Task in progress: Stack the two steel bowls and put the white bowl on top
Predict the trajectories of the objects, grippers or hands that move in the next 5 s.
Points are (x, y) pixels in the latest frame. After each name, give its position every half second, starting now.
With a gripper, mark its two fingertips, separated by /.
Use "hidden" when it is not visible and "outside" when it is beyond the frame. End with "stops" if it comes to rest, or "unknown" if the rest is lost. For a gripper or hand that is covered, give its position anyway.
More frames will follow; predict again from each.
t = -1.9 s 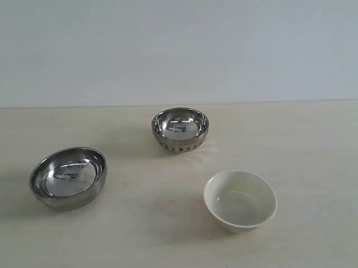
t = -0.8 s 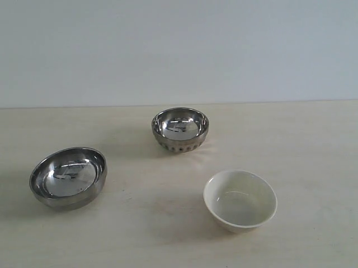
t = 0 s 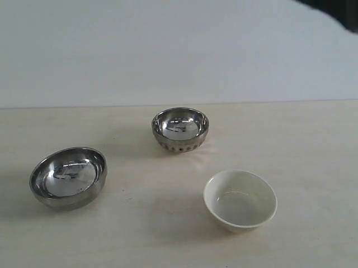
large plain steel bowl: (68, 178) (68, 178) (68, 178) (68, 178) (65, 175) (52, 162) (42, 152) (90, 157) (120, 126) (147, 172) (149, 195)
robot's right gripper: outside (100, 114)/(153, 106) (54, 171)/(105, 158) (65, 186)/(114, 180) (71, 185)/(110, 182) (79, 183)/(81, 183) (64, 134)/(66, 134) (116, 149)/(117, 148) (137, 104)/(139, 104) (196, 161)/(198, 160) (177, 191)/(178, 191)

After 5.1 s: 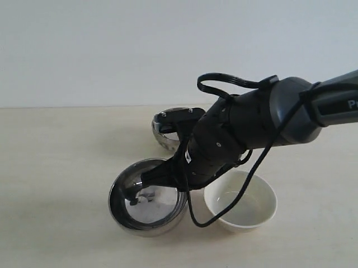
large plain steel bowl: (148, 197) (149, 197) (156, 194) (163, 195) (165, 196) stops
steel bowl with dotted base: (180, 130) (180, 130) (180, 130) (180, 130) (180, 130) (176, 128) (171, 126) (167, 124) (166, 148) (168, 172) (168, 180)
white ceramic bowl: (240, 201) (240, 201) (240, 201) (245, 202) (250, 204) stops
robot's right gripper: (178, 185)/(180, 185) (179, 188)/(181, 188) (185, 185)/(186, 184) (188, 186)/(191, 186) (174, 172)/(198, 165) (196, 127)/(220, 130) (184, 140)/(202, 145) (194, 137)/(195, 137) (193, 121)/(194, 121) (199, 167)/(200, 167) (196, 173)/(196, 173)

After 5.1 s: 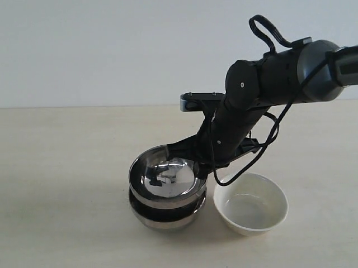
steel bowl with dotted base: (168, 180) (167, 181) (167, 188) stops
white ceramic bowl: (251, 204) (251, 204) (251, 204) (251, 204) (251, 204) (251, 204) (251, 204) (251, 204) (250, 199) (246, 187) (238, 171)
robot's right gripper: (195, 172)/(196, 172) (193, 172)/(194, 172) (179, 166)/(201, 164) (193, 163)/(193, 163) (193, 174)/(193, 174) (192, 152)/(193, 152) (256, 156)/(275, 149) (275, 193)/(310, 179) (268, 212)/(293, 205) (265, 204)/(273, 202) (268, 164)/(268, 164)

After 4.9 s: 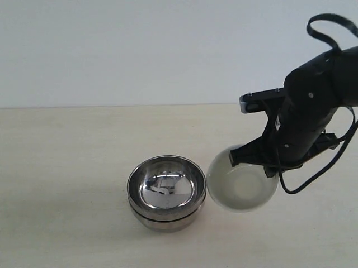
white ceramic bowl: (242, 178) (223, 143) (165, 171) (165, 181) (165, 187) (166, 184) (169, 185) (169, 185) (169, 185) (169, 185) (167, 184)
robot's right gripper: (267, 173)/(268, 172) (249, 141)/(249, 141) (191, 165)/(191, 165) (189, 176)/(189, 176) (183, 171)/(193, 170) (186, 159)/(188, 159) (192, 168)/(192, 168) (198, 164)/(198, 164) (202, 170)/(203, 170) (201, 158)/(201, 158) (196, 168)/(196, 168)

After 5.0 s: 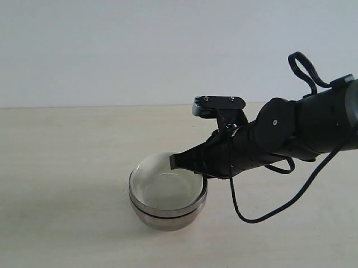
robot's right gripper: (196, 168)/(196, 168) (192, 150)/(192, 150) (169, 163)/(169, 163) (157, 140)/(157, 140) (159, 156)/(159, 156) (148, 169)/(148, 169) (177, 200)/(177, 200) (177, 204)/(177, 204) (176, 201)/(176, 201) (161, 167)/(161, 167) (167, 137)/(167, 136)

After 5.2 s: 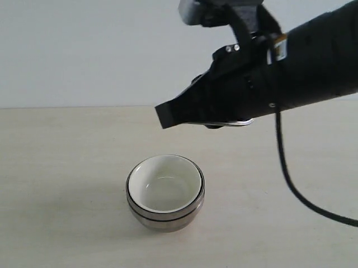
robot's right gripper: (180, 110)/(180, 110) (250, 85)/(250, 85) (323, 136)/(323, 136) (352, 159)/(352, 159) outside outside stops

